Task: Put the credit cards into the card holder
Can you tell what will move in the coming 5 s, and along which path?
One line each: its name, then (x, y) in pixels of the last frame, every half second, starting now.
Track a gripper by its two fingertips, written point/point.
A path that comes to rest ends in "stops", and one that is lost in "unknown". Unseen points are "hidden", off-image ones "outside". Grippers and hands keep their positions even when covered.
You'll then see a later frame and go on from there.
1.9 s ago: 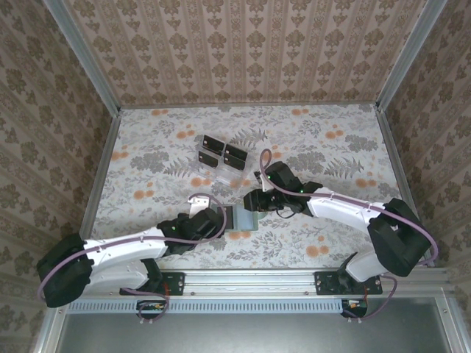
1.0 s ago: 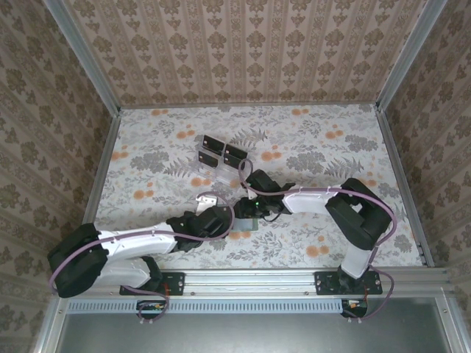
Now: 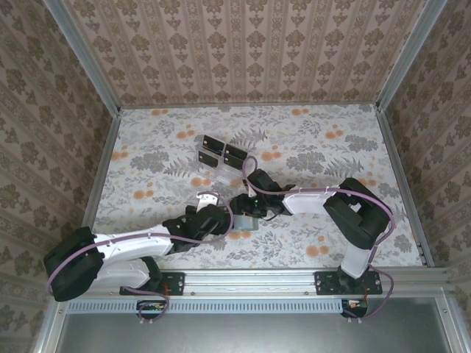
robot's left gripper: (202, 209)/(227, 215) (208, 213)/(232, 221) (211, 215)/(235, 224) (212, 213)/(236, 222) (207, 217)/(232, 224) (207, 218)/(231, 224) stops

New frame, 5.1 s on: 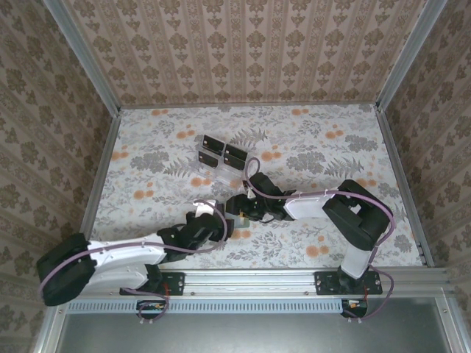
black credit card: (234, 162) (234, 162) (234, 162) (234, 162) (234, 162) (234, 162) (234, 162) (234, 162) (232, 162) (231, 163) (224, 182)
robot's left gripper: (204, 214)/(229, 219) (188, 212)/(213, 213) (174, 217)/(199, 214) (168, 219)/(193, 214) (167, 215)/(191, 207) (168, 210)/(193, 202) (168, 210)/(192, 201) (168, 210)/(192, 202) stops
robot's right gripper: (226, 210)/(237, 214) (218, 210)/(229, 213) (206, 211)/(218, 214) (204, 187)/(216, 186) (222, 159)/(232, 154) (217, 156)/(225, 150) (227, 160)/(232, 154) (231, 162)/(236, 157) (235, 160)/(236, 159) (233, 153)/(234, 153) (227, 171)/(228, 171)

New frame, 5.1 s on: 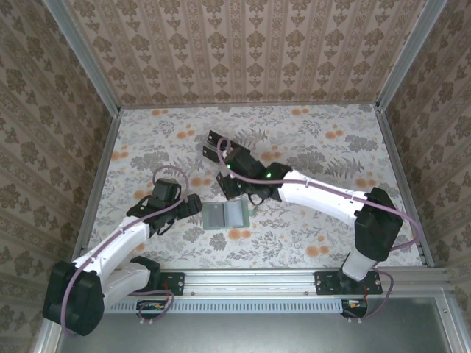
black credit card: (223, 185) (224, 204) (234, 212) (241, 212) (241, 212) (240, 209) (230, 202) (227, 205) stops
robot's left gripper: (172, 211)/(196, 203) (175, 211)/(199, 205) (176, 212)/(200, 206) (185, 213)/(209, 211) (186, 211)/(211, 210) (183, 215)/(208, 214) stops
robot's right gripper: (227, 184)/(227, 183) (228, 202)/(228, 202) (238, 209)/(239, 209) (248, 209)/(249, 209) (248, 210)/(249, 210) (247, 207)/(247, 207) (233, 201)/(234, 201) (232, 205)/(232, 205) (234, 205)/(234, 205) (233, 206)/(233, 206) (236, 209)/(236, 209)

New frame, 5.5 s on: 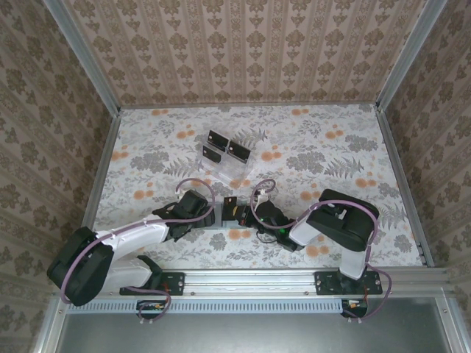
black credit card: (230, 208) (227, 210) (227, 213) (227, 215) (225, 215) (223, 215) (221, 216) (219, 216) (215, 216) stops
robot's left gripper: (182, 216)/(207, 213) (183, 216)/(208, 214) (183, 216)/(207, 213) (183, 216)/(207, 213) (183, 216)/(207, 214) (183, 216)/(207, 214) (178, 220)/(203, 217) (170, 222)/(196, 217) stops
robot's right gripper: (235, 210)/(235, 210) (232, 211)/(232, 211) (233, 214)/(233, 214) (233, 216)/(233, 216) (233, 217)/(233, 217) (227, 216)/(228, 216) (225, 214)/(230, 217) (225, 215)/(230, 217) (226, 217)/(226, 217) (221, 215)/(221, 215) (217, 215)/(221, 215)

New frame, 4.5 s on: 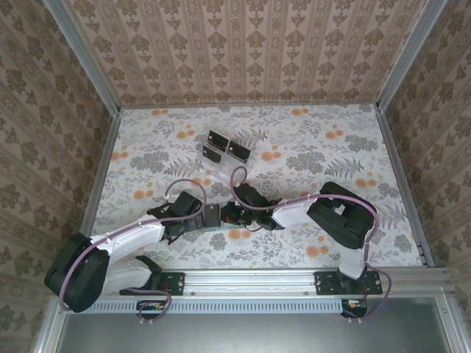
green card holder: (221, 216) (221, 216) (221, 216) (222, 215) (222, 215) (222, 215) (223, 215) (226, 215) (229, 214) stops
robot's left gripper: (170, 224)/(196, 218) (171, 223)/(196, 218) (168, 218)/(194, 211) (184, 209)/(208, 203) (190, 207)/(213, 203) (194, 208)/(216, 204) (197, 208)/(219, 205) (207, 200)/(229, 199) (224, 201)/(247, 201) (227, 201)/(250, 198) (207, 188)/(231, 183)
robot's right gripper: (221, 215)/(221, 215) (217, 215)/(221, 216) (222, 209)/(231, 210) (241, 206)/(254, 206) (249, 209)/(255, 209) (251, 209)/(251, 209) (251, 212)/(251, 212) (249, 213)/(249, 213) (253, 205)/(259, 206) (262, 204)/(268, 204) (247, 210)/(248, 210)

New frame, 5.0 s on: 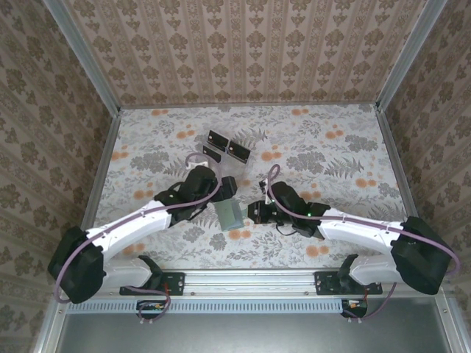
robot's left gripper: (207, 188)/(231, 183) (186, 199)/(211, 194) (188, 217)/(213, 215) (199, 219)/(224, 219) (200, 222)/(224, 223) stops
robot's right gripper: (247, 210)/(249, 210) (228, 215)/(229, 215) (233, 215)/(234, 215) (235, 216)/(236, 216) (235, 215)/(235, 215) (239, 211)/(239, 211) (248, 204)/(254, 204) (249, 206)/(254, 206) (251, 207)/(251, 207) (242, 205)/(243, 205) (237, 209)/(237, 209)

